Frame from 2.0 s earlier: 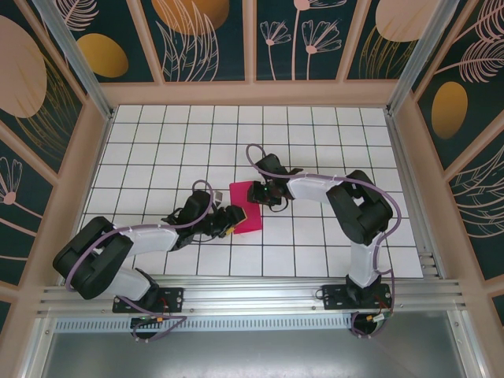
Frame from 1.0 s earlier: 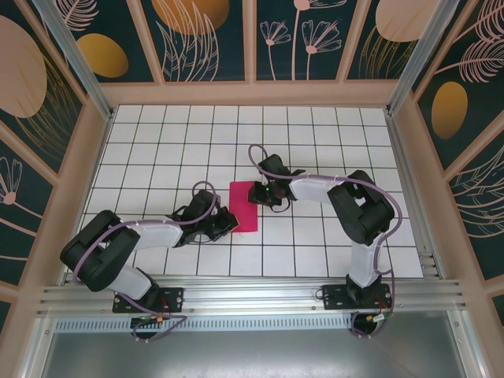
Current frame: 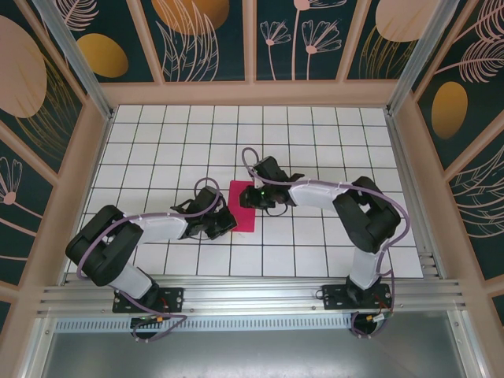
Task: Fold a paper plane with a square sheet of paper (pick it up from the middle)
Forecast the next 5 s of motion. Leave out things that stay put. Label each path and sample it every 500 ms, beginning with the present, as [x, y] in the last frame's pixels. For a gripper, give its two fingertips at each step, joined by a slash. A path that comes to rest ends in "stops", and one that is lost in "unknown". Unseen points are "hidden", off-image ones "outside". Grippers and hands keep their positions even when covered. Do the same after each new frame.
red folded paper sheet: [242, 206] [241, 206] [241, 206] [247, 201] [249, 198] [248, 199] [246, 200] stops
robot's left gripper: [234, 225]/[235, 225] [235, 221]/[239, 218] [241, 212]/[248, 207] [242, 211]/[251, 204] [244, 210]/[252, 204] [246, 209]/[253, 203] [240, 211]/[247, 205] [234, 220]/[237, 217] [236, 216]/[241, 213] [241, 212]/[247, 208] [242, 210]/[247, 207]
robot's right gripper: [242, 203]/[248, 203] [248, 208]/[251, 208] [248, 207]/[251, 208] [256, 203]/[261, 205] [258, 201]/[263, 203] [257, 207]/[260, 208] [253, 210]/[256, 211] [248, 205]/[252, 205] [248, 211]/[250, 211] [251, 210]/[253, 210] [251, 206]/[254, 207]

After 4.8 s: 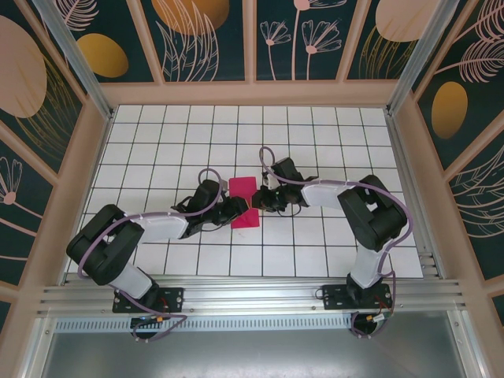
robot's right gripper: [252, 205]/[254, 206] [251, 210]/[255, 211] [248, 213]/[252, 214] [247, 215]/[251, 215] [247, 215]/[250, 216] [248, 217]/[248, 217] [252, 215]/[252, 215] [254, 213]/[254, 213] stops

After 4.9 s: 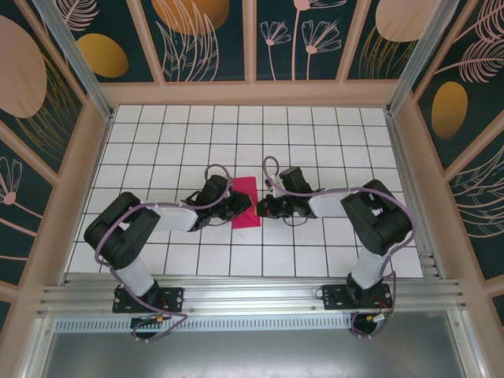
robot's right gripper: [256, 212]/[256, 212] [256, 210]/[257, 210] [257, 209]/[257, 209] [258, 209]/[258, 209] [258, 209]/[258, 209] [260, 202]/[264, 203] [258, 212]/[259, 212] [256, 216]/[256, 216] stops

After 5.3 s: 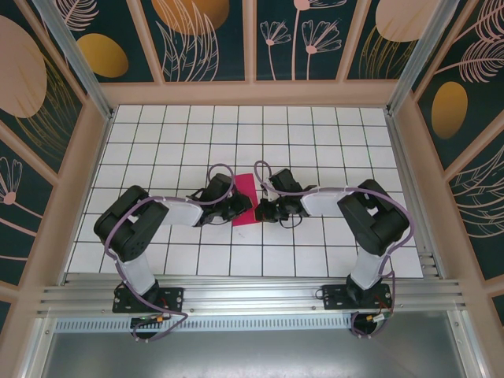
robot's left gripper: [247, 207]/[250, 205] [240, 201]/[244, 199] [232, 194]/[236, 191] [233, 191]/[237, 189] [247, 206]/[250, 204] [243, 204]/[246, 202] [240, 202]/[243, 201] stops
robot's right gripper: [257, 218]/[258, 218] [257, 218]/[258, 218] [258, 218]/[258, 218] [257, 217]/[258, 218] [258, 217]/[258, 217] [258, 217]/[258, 217] [257, 211]/[257, 211] [252, 210]/[253, 210] [261, 220]/[262, 220] [252, 207]/[253, 207] [256, 216]/[256, 216]

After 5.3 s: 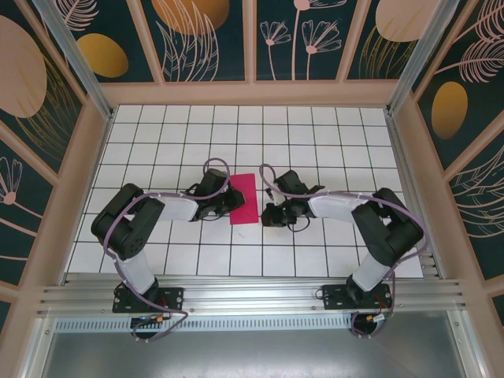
robot's right gripper: [263, 223]/[264, 223] [251, 195]/[256, 195] [245, 198]/[248, 198] [247, 199]/[251, 200] [250, 201]/[253, 201] [251, 201]/[254, 201] [252, 200]/[255, 201] [253, 200]/[256, 201] [252, 196]/[259, 197] [253, 199]/[260, 201] [256, 198]/[261, 199]

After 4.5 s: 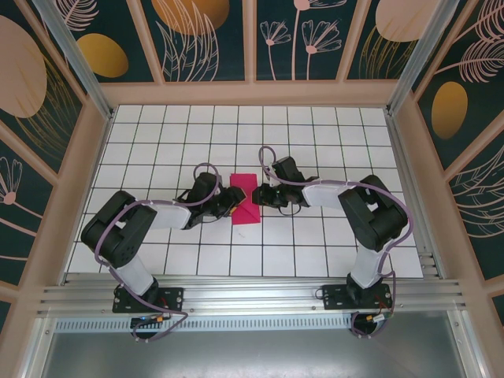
red folded paper sheet: [245, 199] [245, 198] [246, 198] [245, 197] [235, 189] [199, 162] [212, 169] [238, 183] [238, 186] [238, 189] [238, 192]
robot's left gripper: [238, 204]/[245, 197] [243, 200]/[249, 194] [244, 204]/[249, 200] [248, 203]/[250, 202] [241, 192]/[241, 192] [210, 170]/[210, 170] [213, 191]/[214, 191] [229, 195]/[237, 198] [242, 177]/[260, 178] [228, 190]/[234, 189] [230, 199]/[234, 197]
robot's right gripper: [253, 199]/[260, 201] [256, 198]/[261, 199] [257, 199]/[262, 200] [257, 199]/[262, 200] [274, 178]/[283, 180] [309, 170]/[325, 179] [320, 174]/[337, 186] [323, 177]/[340, 189] [304, 184]/[321, 194] [267, 191]/[284, 198] [260, 192]/[276, 199]

